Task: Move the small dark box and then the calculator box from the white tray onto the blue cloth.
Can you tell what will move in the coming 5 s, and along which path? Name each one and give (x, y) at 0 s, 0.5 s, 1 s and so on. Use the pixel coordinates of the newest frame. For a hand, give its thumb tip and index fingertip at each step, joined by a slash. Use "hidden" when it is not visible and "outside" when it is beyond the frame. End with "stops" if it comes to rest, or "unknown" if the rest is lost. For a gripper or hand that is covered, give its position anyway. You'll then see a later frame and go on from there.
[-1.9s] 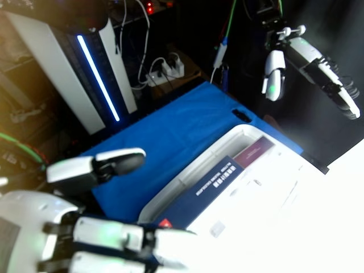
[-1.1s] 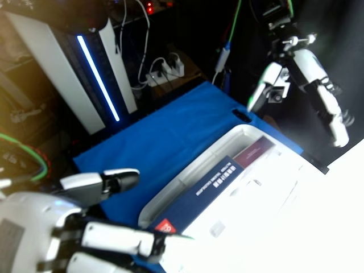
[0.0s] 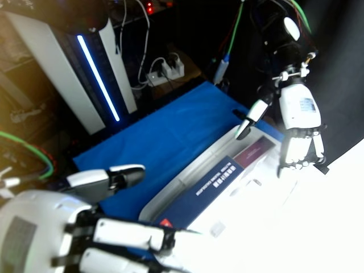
small dark maroon box: (255, 157) (255, 157) (259, 159) (257, 135) (221, 118) (204, 115) (193, 116) (190, 116) stops
left robot hand: (143, 172)/(205, 245) (145, 175)/(206, 242) (146, 176)/(206, 242) (148, 176)/(208, 240) (147, 180)/(208, 241) (144, 176)/(206, 239) (143, 174)/(206, 238) (145, 173)/(210, 235) (147, 174)/(215, 235) (159, 177)/(231, 236) (175, 171)/(245, 230)
right robot hand: (238, 138)/(279, 176) (236, 145)/(264, 175) (255, 145)/(266, 168) (256, 121)/(266, 144) (226, 102)/(230, 126) (210, 101)/(212, 126) (198, 105)/(198, 128) (187, 100)/(192, 127) (179, 92)/(188, 127) (191, 89)/(218, 133) (203, 100)/(242, 144)

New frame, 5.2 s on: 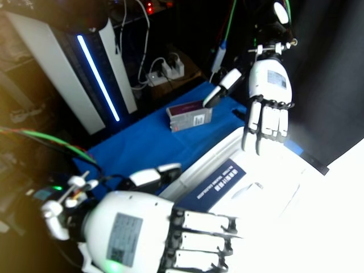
navy and white calculator box: (200, 209) (200, 209) (196, 209) (187, 197) (176, 169) (163, 145) (152, 140) (146, 144) (146, 146) stops
left robot hand: (180, 169)/(248, 227) (185, 176)/(242, 232) (178, 196)/(221, 233) (164, 190)/(209, 219) (149, 165)/(197, 185) (136, 145)/(179, 156) (129, 133)/(168, 144) (126, 133)/(165, 147) (129, 128)/(173, 143) (131, 124)/(181, 140) (129, 116)/(185, 128)
right robot hand: (205, 106)/(244, 150) (205, 106)/(245, 151) (205, 107)/(245, 151) (206, 108)/(248, 152) (209, 108)/(250, 153) (215, 109)/(258, 153) (221, 113)/(270, 153) (223, 114)/(272, 153) (222, 114)/(271, 152) stops

